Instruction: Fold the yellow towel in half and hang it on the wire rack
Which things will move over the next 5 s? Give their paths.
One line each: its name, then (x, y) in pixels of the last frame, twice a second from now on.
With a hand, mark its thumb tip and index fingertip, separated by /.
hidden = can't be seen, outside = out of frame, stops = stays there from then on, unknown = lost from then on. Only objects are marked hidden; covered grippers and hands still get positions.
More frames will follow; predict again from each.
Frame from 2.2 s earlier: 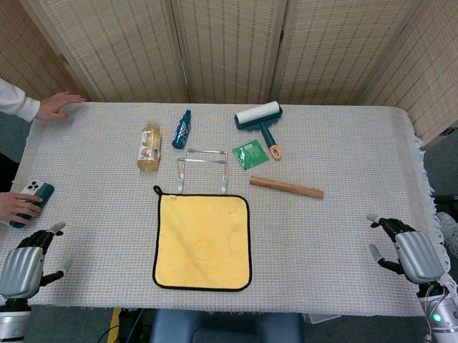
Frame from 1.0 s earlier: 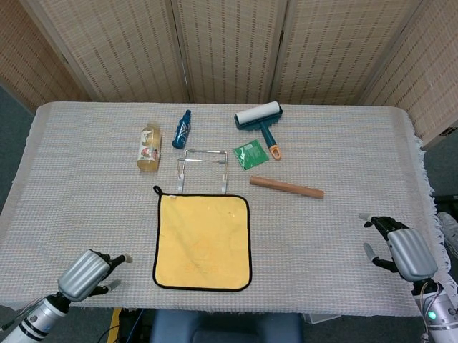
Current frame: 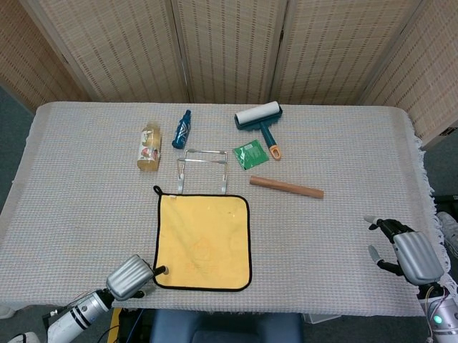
yellow towel with dark backing: (203, 242) (203, 242) (203, 242) (203, 242) (203, 242) (203, 242) (203, 242) (203, 242) (203, 238) (203, 229) (202, 221)
left robot hand: (154, 288)/(167, 272) (159, 284)/(169, 271) (162, 282)/(168, 272) (163, 282)/(168, 274) (163, 282)/(169, 274) (163, 282)/(169, 275) (162, 282)/(168, 275) (160, 281)/(166, 274) (161, 271)/(165, 264) (163, 247)/(166, 240) (159, 226)/(161, 219)
right robot hand: (370, 247)/(365, 217) (373, 248)/(367, 218) (374, 248)/(369, 219) (344, 258)/(337, 232) (296, 274)/(283, 254) (260, 293)/(249, 279) (248, 289)/(238, 278) (244, 286)/(237, 277) (241, 273)/(238, 266) (240, 250)/(238, 243) (240, 233)/(238, 226)

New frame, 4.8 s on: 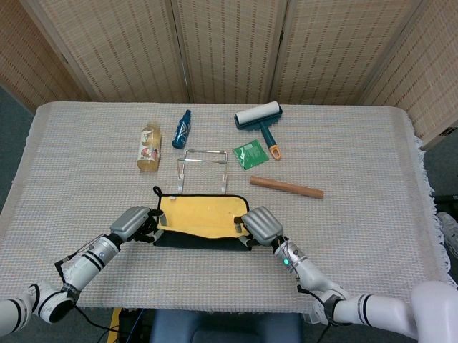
left robot hand: (162, 231)/(164, 224) (155, 218)/(157, 211) (153, 213)/(155, 197) (146, 212)/(147, 181) (136, 214)/(136, 180) (133, 218)/(133, 184) (128, 221)/(128, 186) (126, 223)/(127, 188) (124, 224)/(126, 190) (122, 224)/(123, 190) (121, 225)/(121, 191)
right robot hand: (240, 237)/(239, 231) (238, 226)/(237, 219) (236, 220)/(235, 214) (237, 214)/(235, 207) (238, 207)/(235, 197) (242, 204)/(233, 183) (250, 214)/(239, 198) (252, 220)/(239, 205) (249, 221)/(235, 205) (247, 220)/(234, 206) (243, 218)/(233, 208)

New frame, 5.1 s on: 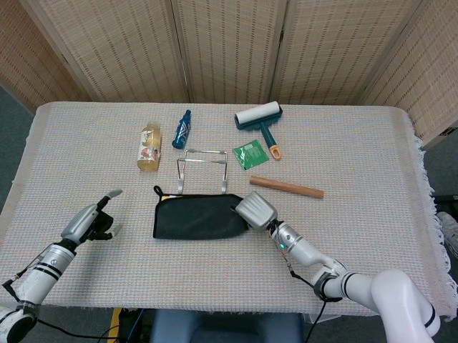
yellow towel with dark backing: (201, 216) (203, 214) (218, 190) (207, 177) (197, 166) (196, 163) (195, 164) (195, 171) stops
left robot hand: (120, 225)/(121, 191) (117, 223)/(117, 188) (122, 229)/(125, 192) (122, 233)/(124, 196) (117, 234)/(120, 197) (114, 233)/(116, 197) (111, 233)/(112, 197) (107, 229)/(108, 193) (97, 223)/(98, 191) (85, 226)/(84, 193) (77, 239)/(74, 204)
right robot hand: (242, 218)/(233, 209) (243, 207)/(235, 194) (232, 171)/(223, 155) (213, 148)/(205, 133) (202, 133)/(195, 118) (201, 127)/(192, 108) (207, 132)/(188, 97) (226, 139)/(205, 102) (258, 159)/(242, 125) (320, 192)/(311, 156) (361, 221)/(358, 184)

